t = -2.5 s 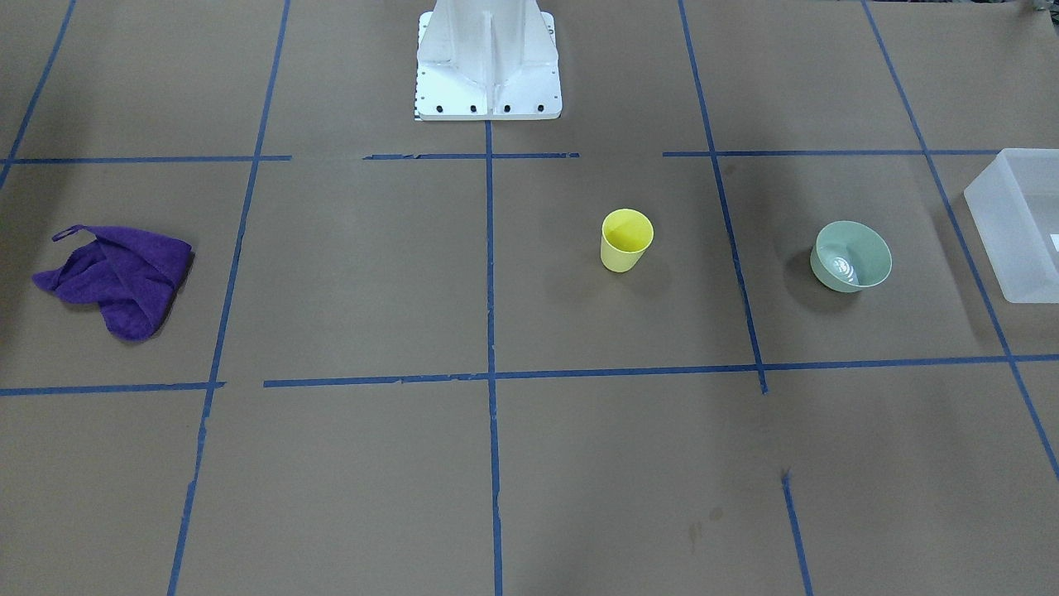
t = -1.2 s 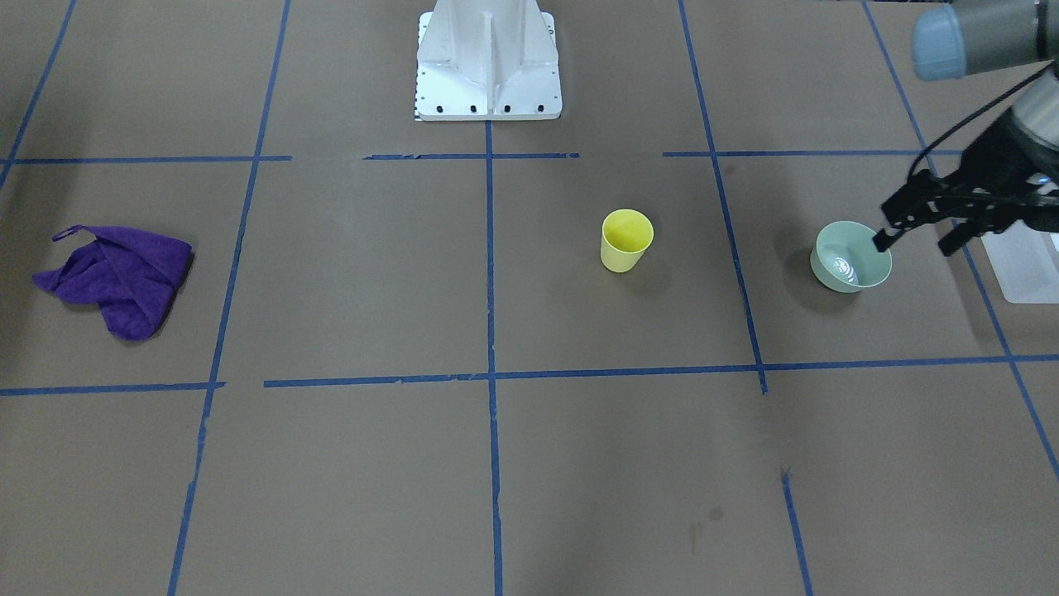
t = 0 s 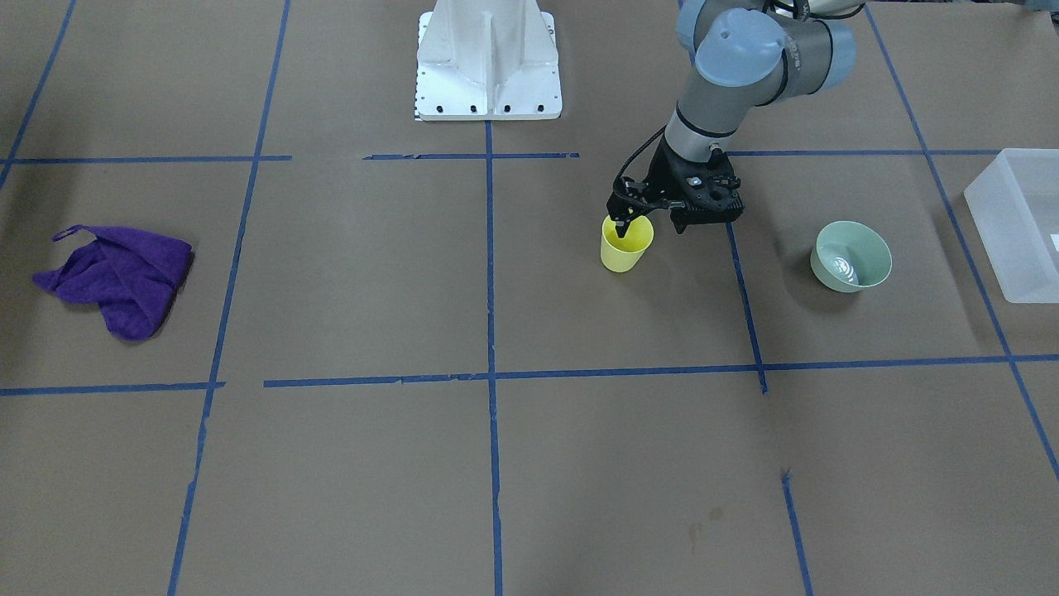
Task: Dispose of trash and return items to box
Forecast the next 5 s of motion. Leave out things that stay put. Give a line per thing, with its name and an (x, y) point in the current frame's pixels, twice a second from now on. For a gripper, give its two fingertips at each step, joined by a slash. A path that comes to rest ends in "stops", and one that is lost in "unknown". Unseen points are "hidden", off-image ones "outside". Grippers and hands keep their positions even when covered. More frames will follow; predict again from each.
yellow cup: (625, 240) (625, 240) (621, 236) (629, 235) (689, 248) (749, 262) (809, 274) (873, 276) hidden hidden hidden
purple cloth: (119, 280) (119, 280) (119, 280) (119, 280) (119, 280) (119, 280) (119, 280) (119, 280) (107, 276) (84, 270) (61, 267)
robot's left gripper: (676, 231)/(622, 234) (673, 230)/(620, 234) (653, 235)/(632, 236) (642, 228)/(641, 228) (689, 241)/(687, 241) (773, 262)/(771, 262) (839, 269)/(837, 268) (926, 272)/(923, 272) (955, 277)/(953, 276) outside outside
robot's right gripper: outside outside outside outside (38, 268)/outside (144, 259)/(87, 258) (161, 236)/(105, 236) (158, 229)/(111, 229) (127, 238)/(120, 238) (94, 235)/(94, 235) (27, 188)/(27, 188)

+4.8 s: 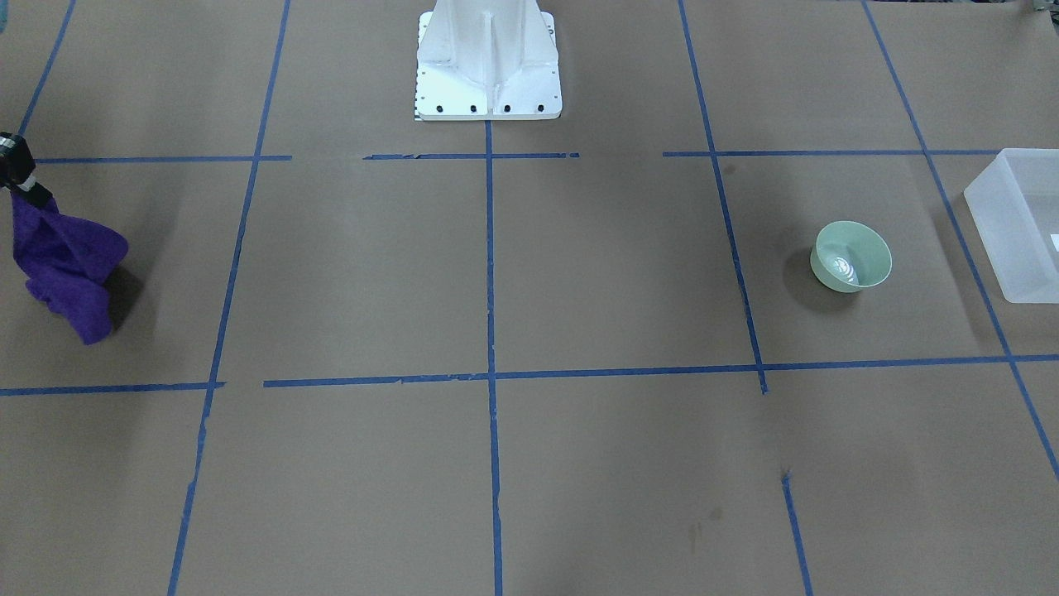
yellow cup: hidden hidden hidden hidden hidden hidden (1049, 239) (1056, 251) (1057, 256) stops
purple cloth: (68, 265) (45, 271) (30, 275) hidden hidden hidden hidden hidden hidden hidden hidden
robot's left gripper: outside outside outside outside outside outside outside outside outside outside outside/(1000, 250)
robot's right gripper: (50, 204)/(49, 204) outside outside outside outside outside outside outside outside outside outside

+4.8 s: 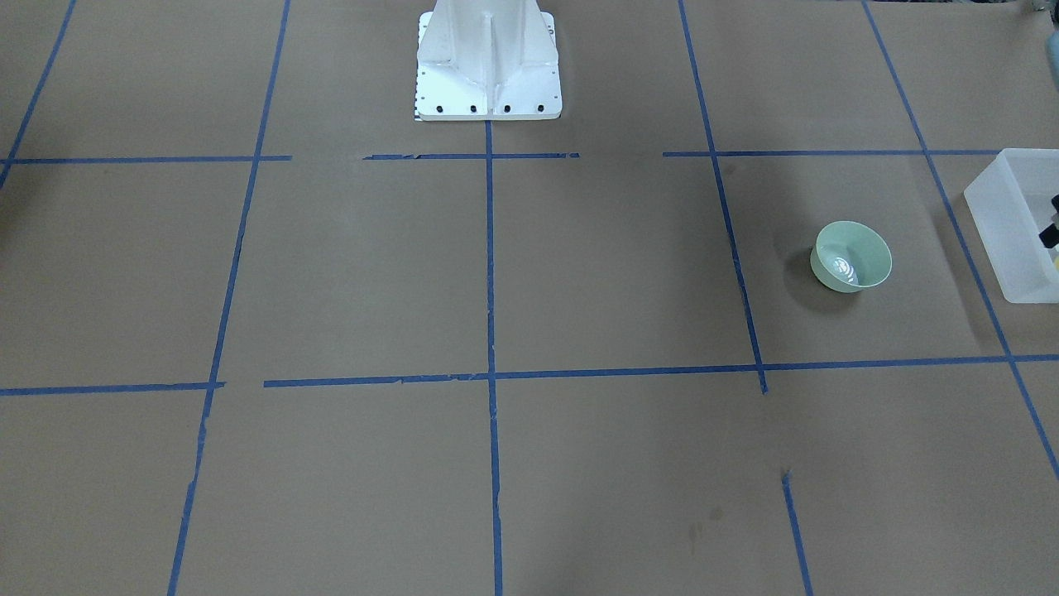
pale green bowl: (850, 257) (850, 257) (850, 257) (850, 257) (848, 250) (845, 242) (879, 242) (956, 249) hidden hidden hidden
robot's left gripper: outside/(1048, 245) (975, 262)/(914, 254) (925, 253)/(873, 247) (916, 253)/(867, 249) (897, 257)/(859, 254) (868, 255)/(866, 255) (890, 241)/(889, 241) (974, 250)/(972, 250) outside outside outside

